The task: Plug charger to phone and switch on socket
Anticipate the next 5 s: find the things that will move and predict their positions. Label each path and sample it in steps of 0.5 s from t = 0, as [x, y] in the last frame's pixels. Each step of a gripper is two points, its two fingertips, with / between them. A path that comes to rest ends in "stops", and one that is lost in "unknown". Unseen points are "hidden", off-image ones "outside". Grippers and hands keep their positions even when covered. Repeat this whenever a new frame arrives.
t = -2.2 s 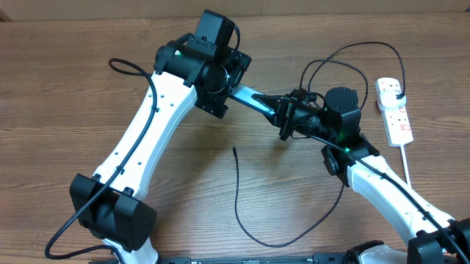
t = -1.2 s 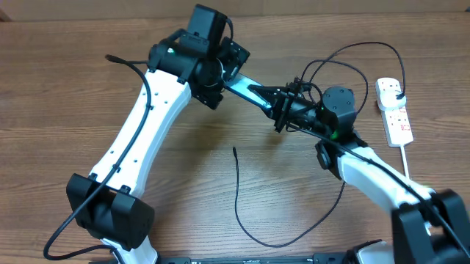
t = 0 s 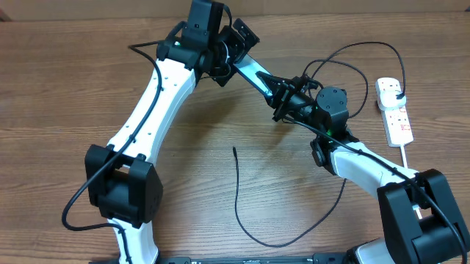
Galaxy smartphone: [253, 73] [264, 70] [274, 67] [274, 68] [274, 70] [274, 72] [275, 74] [276, 75] [276, 75] [269, 79] [239, 66]
robot's left gripper: [236, 69]/[258, 39] [244, 66]/[268, 38] [250, 66]/[275, 39] [252, 70]/[275, 42] [254, 71]/[277, 44] [263, 70]/[278, 52] [265, 68]/[273, 57] [269, 64]/[272, 60] [269, 64]/[271, 62] [267, 66]/[268, 66] [245, 56]/[245, 55]
robot's right gripper: [259, 76]/[259, 76] [266, 71]/[266, 71] [276, 68]/[276, 68] [276, 68]/[276, 68] [274, 70]/[274, 70] [273, 70]/[273, 70] [272, 71]/[272, 71] [272, 72]/[272, 72] [274, 67]/[270, 75] [277, 55]/[263, 85] [267, 65]/[257, 97]

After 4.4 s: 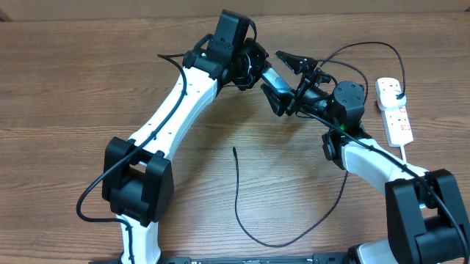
Galaxy smartphone: [275, 81] [245, 69] [213, 64] [182, 70] [167, 70] stops
robot's left gripper: [268, 66]/[268, 65] [252, 59]/[252, 59] [224, 52]/[224, 51] [190, 60]/[191, 59] [180, 58]/[180, 58] stops
robot's right gripper: [277, 55]/[264, 84] [270, 61]/[258, 93] [243, 90]/[243, 112] [218, 119]/[227, 134] [233, 136]/[258, 149] [229, 141]/[262, 142] [228, 148]/[258, 148] [222, 153]/[250, 150] [225, 155]/[249, 152] [230, 158]/[247, 155] [232, 159]/[243, 157]

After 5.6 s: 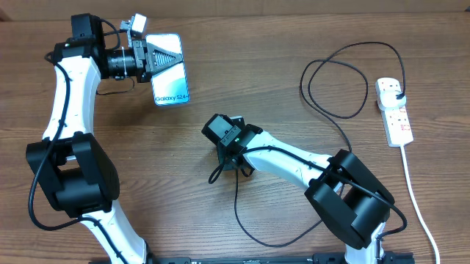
Galaxy smartphone: [167, 70] [167, 68] [166, 58] [163, 33] [171, 17] [177, 11] [185, 13] stops
black charger cable: [319, 143] [318, 140] [313, 131] [306, 122] [303, 117] [300, 114] stops
robot's left gripper: [180, 58]/[180, 58] [180, 58]/[180, 58] [180, 48]/[180, 48] [173, 18]/[173, 17] outside outside outside outside outside outside outside
robot's right gripper: [236, 157]/[237, 157] [241, 153]/[241, 153] [223, 122]/[223, 122] [207, 93]/[207, 94] [202, 74]/[202, 74] [202, 64]/[202, 64] stops

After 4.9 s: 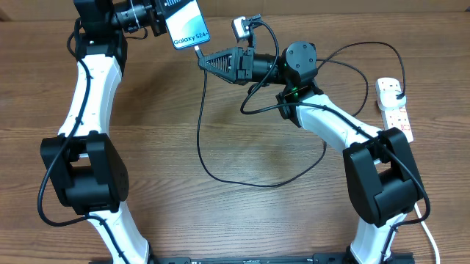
robot's right gripper: [202, 62]/[202, 62] [202, 62]/[202, 62] [202, 61]/[202, 61] [202, 62]/[202, 62] [202, 63]/[202, 63] [203, 62]/[203, 62] [203, 62]/[203, 62] [205, 61]/[205, 61] [206, 60]/[206, 60] [208, 54]/[208, 54] [204, 53]/[204, 53]

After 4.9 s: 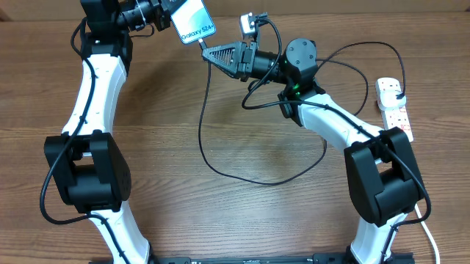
Galaxy smartphone: [186, 10] [184, 10] [181, 10] [179, 10] [182, 10] [184, 10] [186, 11] [187, 11] [187, 13] [187, 18] [187, 22]
robot's left gripper: outside outside outside outside outside outside outside outside outside [198, 2]/[198, 2] [199, 4]/[199, 4]
robot's right gripper: [205, 53]/[205, 53] [202, 55]/[202, 55] [203, 52]/[203, 52] [203, 53]/[203, 53] [203, 53]/[203, 53] [202, 55]/[202, 55] [202, 56]/[202, 56] [202, 57]/[202, 57] [202, 60]/[202, 60] [200, 67]/[200, 67] [199, 70]/[199, 70]

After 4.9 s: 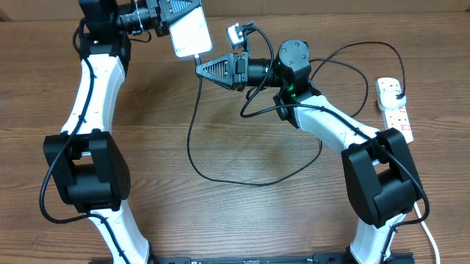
robot's left gripper: [199, 4]/[199, 4] [200, 8]/[200, 8] [201, 10]/[201, 9] [202, 13]/[202, 12] [206, 5]/[206, 5] [208, 7]/[208, 7] [192, 11]/[192, 11] [194, 12]/[194, 12] [192, 5]/[192, 5] [193, 6]/[193, 6] [200, 8]/[200, 8]
robot's right gripper: [199, 69]/[199, 69] [199, 74]/[199, 74] [199, 76]/[199, 76] [199, 78]/[199, 78] [199, 72]/[199, 72] [199, 73]/[199, 73] [198, 76]/[198, 76] [198, 77]/[198, 77] [197, 77]/[197, 77] [192, 79]/[192, 79] [192, 77]/[192, 77]

